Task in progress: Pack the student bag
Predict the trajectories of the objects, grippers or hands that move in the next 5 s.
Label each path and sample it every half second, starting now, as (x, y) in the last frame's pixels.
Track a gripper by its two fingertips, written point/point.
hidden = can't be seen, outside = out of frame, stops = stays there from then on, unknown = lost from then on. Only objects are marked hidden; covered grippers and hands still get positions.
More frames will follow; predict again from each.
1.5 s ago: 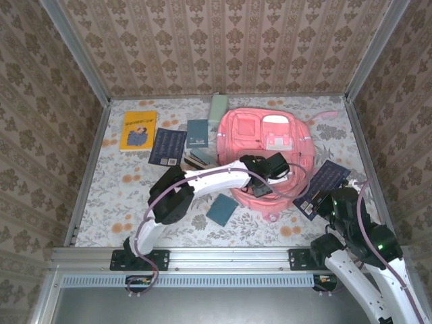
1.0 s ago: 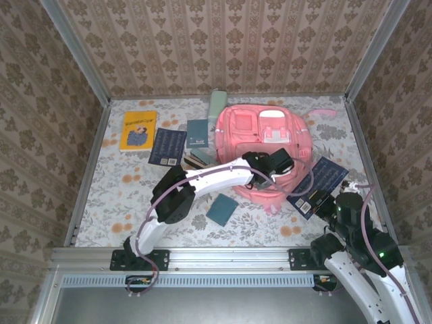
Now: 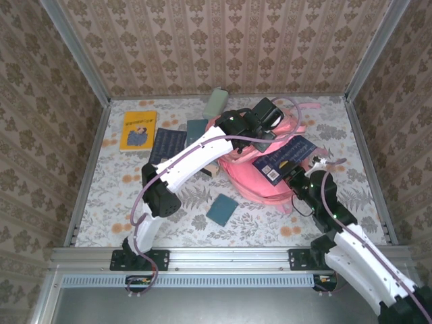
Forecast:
navy blue book: (167, 147) (167, 147) (167, 147) (167, 147) (167, 147) (167, 147) (167, 147) (167, 147) (167, 148) (167, 150) (170, 170)
robot's left gripper: (262, 135)/(262, 136) (268, 138)/(268, 138) (273, 135)/(273, 135) (266, 129)/(266, 129) (267, 131)/(267, 131) (271, 136)/(271, 136) (272, 147)/(278, 150) (225, 128)/(240, 131) (165, 134)/(171, 133) (166, 149)/(166, 149) (165, 176)/(165, 176)
robot's right gripper: (282, 164)/(283, 165) (274, 149)/(275, 150) (270, 137)/(271, 138) (265, 133)/(265, 134) (269, 136)/(273, 147) (289, 147)/(296, 158) (303, 168)/(313, 176) (282, 161)/(293, 166) (246, 157)/(260, 158) (222, 162)/(244, 160) (207, 166)/(229, 163)

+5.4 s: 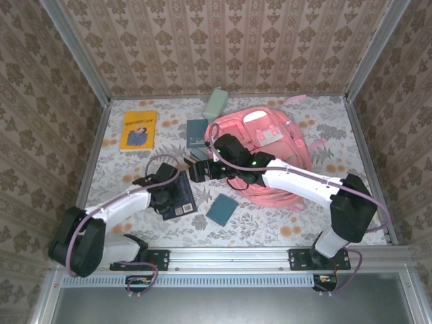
navy blue book: (175, 196) (174, 199) (174, 199) (175, 198) (171, 195) (174, 192) (192, 168) (266, 147) (288, 159) (310, 171) (326, 180)
robot's left gripper: (173, 201)/(174, 201) (152, 200)/(158, 195) (154, 208)/(157, 205) (158, 207)/(160, 205) (157, 207)/(159, 205) (158, 208)/(159, 207) (157, 192)/(164, 187) (207, 161)/(217, 161) (260, 162)/(268, 166) (274, 175)/(280, 182) (275, 175)/(275, 175)
robot's right gripper: (191, 173)/(212, 168) (190, 182)/(208, 178) (190, 192)/(200, 191) (184, 196)/(193, 196) (173, 187)/(178, 188) (180, 194)/(181, 194) (197, 172)/(198, 172) (266, 154)/(267, 155) (316, 177)/(318, 178) (324, 187)/(326, 188) (323, 186)/(324, 187)

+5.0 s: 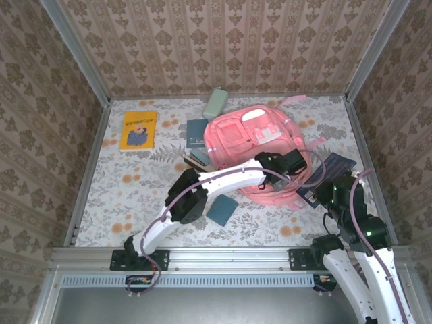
pink backpack: (257, 155) (258, 152) (263, 154) (265, 155) (267, 156) (267, 157) (262, 157) (256, 154) stops
navy blue book: (326, 180) (313, 166) (293, 154) hidden hidden hidden hidden hidden hidden hidden hidden
robot's left gripper: (275, 175)/(275, 175) (270, 136)/(270, 136) (274, 133)/(274, 133) (278, 134)/(278, 134) (278, 135)/(279, 135) (279, 134)/(279, 134) (278, 147)/(278, 147) (261, 149)/(274, 153) (179, 127)/(203, 124) (135, 133)/(154, 122) (141, 137)/(155, 125)
robot's right gripper: (322, 186)/(324, 187) (311, 173)/(312, 174) (289, 160)/(290, 161) (279, 150)/(279, 151) (270, 140)/(271, 147) (274, 150)/(280, 161) (296, 171)/(306, 181) (293, 166)/(304, 174) (270, 160)/(287, 167) (250, 159)/(271, 164) (247, 160)/(269, 165)

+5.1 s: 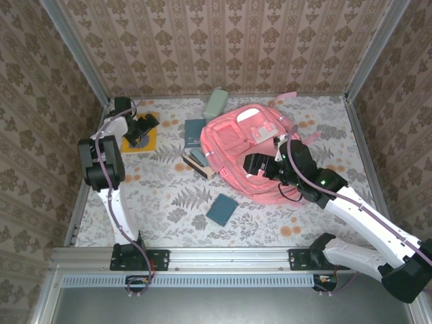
yellow book: (140, 132) (158, 163) (168, 183) (170, 186) (170, 186) (171, 186) (171, 185) (169, 183) (172, 175) (180, 165) (187, 154)
robot's left gripper: (142, 140)/(156, 127) (161, 171)/(175, 156) (164, 195)/(180, 179) (147, 195)/(155, 185) (151, 201)/(156, 195) (152, 203)/(158, 197) (152, 198)/(157, 193) (153, 195)/(155, 192) (152, 193)/(154, 191) (152, 193)/(155, 190) (152, 178)/(163, 170)
robot's right gripper: (246, 161)/(267, 165) (229, 163)/(249, 165) (213, 162)/(234, 161) (189, 177)/(203, 176) (180, 183)/(189, 182) (182, 185)/(191, 184) (183, 184)/(193, 183) (179, 181)/(187, 183) (171, 183)/(176, 184) (172, 184)/(174, 184) (186, 171)/(188, 172)

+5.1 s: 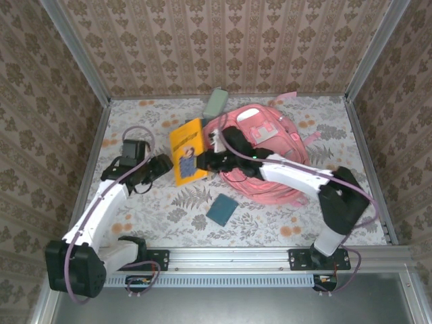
yellow book: (188, 152) (261, 149) (334, 157) (338, 161) (331, 162) (306, 153) (293, 145) (283, 138) hidden hidden hidden
robot's left gripper: (157, 172)/(169, 164) (213, 152)/(227, 152) (257, 157)/(269, 164) (270, 172)/(276, 179) (270, 160)/(270, 160) (264, 133)/(265, 133) (270, 135)/(270, 135) stops
robot's right gripper: (195, 164)/(197, 165) (271, 147)/(273, 148) (323, 170)/(325, 172) (326, 175)/(329, 177) (320, 175)/(323, 177) (299, 165)/(301, 167) (282, 152)/(283, 154) (274, 141)/(274, 143) (270, 152)/(274, 159) (268, 154)/(269, 156) (264, 151)/(269, 158)

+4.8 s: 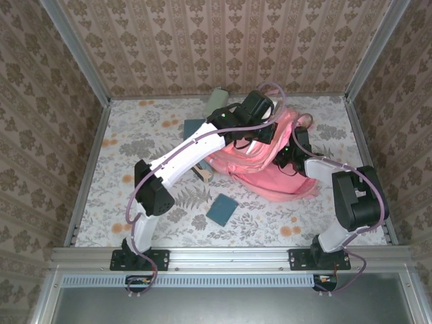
pink backpack: (262, 152) (262, 152) (262, 152) (261, 153) (255, 152) (249, 151) stops
teal notebook with white print: (194, 134) (194, 134) (194, 134) (194, 134) (193, 134) (192, 134) (192, 134) (192, 133) (180, 153) (165, 178) (173, 192)
robot's left gripper: (272, 134)/(272, 134) (272, 134)/(272, 134) (272, 134)/(272, 134) (274, 139)/(274, 139) (270, 153)/(272, 154) (233, 130)/(247, 132) (184, 130)/(189, 129) (188, 133)/(189, 133) (168, 145)/(168, 144) (161, 178)/(162, 178) (160, 191)/(171, 185)
robot's right gripper: (263, 146)/(266, 152) (267, 157)/(269, 159) (270, 155)/(275, 160) (291, 179)/(296, 184) (298, 164)/(304, 169) (281, 154)/(289, 158) (262, 156)/(271, 158) (250, 157)/(259, 158) (244, 156)/(254, 157) (222, 161)/(232, 161) (200, 178)/(210, 177)

